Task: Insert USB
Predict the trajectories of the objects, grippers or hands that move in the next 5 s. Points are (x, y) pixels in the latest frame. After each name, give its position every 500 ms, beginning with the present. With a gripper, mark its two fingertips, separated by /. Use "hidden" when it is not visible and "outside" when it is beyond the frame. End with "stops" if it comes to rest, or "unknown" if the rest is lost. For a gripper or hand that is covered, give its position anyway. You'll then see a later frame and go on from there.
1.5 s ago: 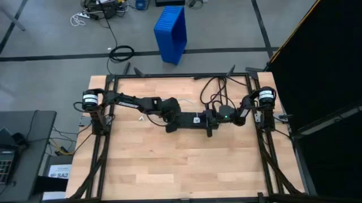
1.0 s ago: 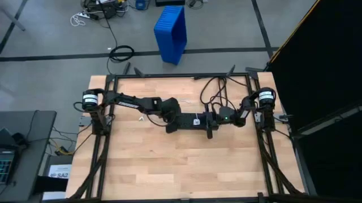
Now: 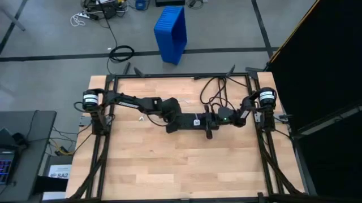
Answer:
left gripper: (182, 113)/(182, 128) (182, 113)/(182, 128) (182, 113)/(182, 128) (182, 113)/(182, 128) (181, 113)/(181, 127) (184, 113)/(183, 126) (172, 107)/(172, 117) (162, 110)/(163, 115) (162, 120)/(162, 121) stops
right gripper: (196, 118)/(196, 121) (197, 116)/(197, 122) (198, 114)/(198, 123) (199, 112)/(200, 124) (204, 110)/(205, 122) (206, 110)/(207, 119) (208, 110)/(209, 117) (209, 112)/(209, 116) stops

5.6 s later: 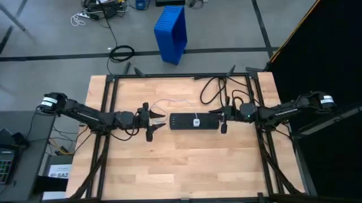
left gripper: (166, 116)/(166, 123) (176, 116)/(176, 125) (186, 116)/(186, 126) (195, 117)/(195, 127) (196, 116)/(196, 127) (198, 116)/(198, 126) (198, 116)/(198, 126) (197, 116)/(197, 125) (197, 117)/(197, 125) (196, 117)/(197, 125) (194, 115)/(195, 123)
right gripper: (208, 112)/(208, 113) (208, 111)/(208, 113) (208, 111)/(208, 113) (208, 110)/(208, 112) (207, 113)/(207, 115) (207, 115)/(207, 117) (204, 116)/(204, 119) stops

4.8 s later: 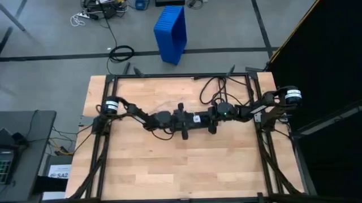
white USB charger: (197, 119) (189, 120) (192, 124) (193, 125) (193, 125) (192, 126) (192, 125) (191, 125) (190, 125) (188, 125) (183, 121)
left gripper: (196, 115)/(197, 123) (189, 116)/(191, 123) (193, 120)/(193, 128) (194, 121)/(195, 129) (194, 122)/(194, 129) (193, 122)/(194, 129) (193, 122)/(193, 129) (192, 121)/(193, 128) (191, 121)/(192, 128) (188, 121)/(189, 128) (181, 117)/(182, 125)
right gripper: (204, 117)/(204, 120) (204, 117)/(204, 120) (201, 120)/(201, 122) (197, 122)/(198, 125) (193, 124)/(194, 126) (190, 125)/(190, 127) (189, 124)/(190, 126) (191, 122)/(191, 125) (192, 122)/(192, 124) (195, 120)/(195, 122) (196, 118)/(196, 120)

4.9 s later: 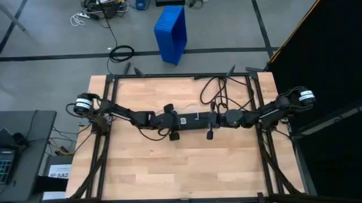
white USB charger: (183, 121) hidden hidden hidden hidden (161, 122) (161, 122) (161, 122) (162, 122) (159, 122) (157, 121)
white USB cable: (167, 114) (166, 114) (165, 114) (165, 115) (162, 116) (157, 117) (157, 117) (156, 117) (152, 117) stops
left gripper: (183, 117)/(184, 125) (172, 118)/(173, 125) (160, 118)/(162, 125) (181, 117)/(183, 127) (186, 113)/(190, 125) (185, 109)/(191, 121) (186, 119)/(188, 123) (182, 119)/(184, 122) (165, 110)/(167, 120) (157, 113)/(160, 125) (156, 112)/(159, 120)
right gripper: (196, 118)/(196, 120) (196, 118)/(196, 120) (196, 118)/(196, 120) (196, 122)/(196, 124) (194, 127)/(195, 129) (184, 130)/(185, 132) (184, 130)/(185, 132) (182, 126)/(184, 134) (181, 124)/(184, 137) (180, 123)/(183, 137) (189, 118)/(192, 129)

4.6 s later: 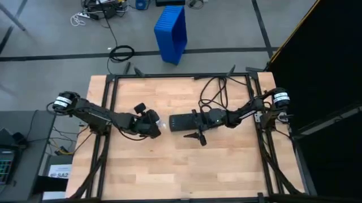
left gripper: (156, 114)/(159, 126) (156, 111)/(158, 119) (156, 107)/(157, 111) (155, 104)/(155, 105) (146, 102)/(146, 103) (137, 100)/(137, 101) (141, 105)/(141, 106) stops
right gripper: (180, 123)/(183, 136) (191, 117)/(194, 128) (202, 111)/(205, 119) (213, 106)/(216, 111) (223, 103)/(225, 107) (233, 101)/(234, 103) (227, 105)/(227, 107) stops

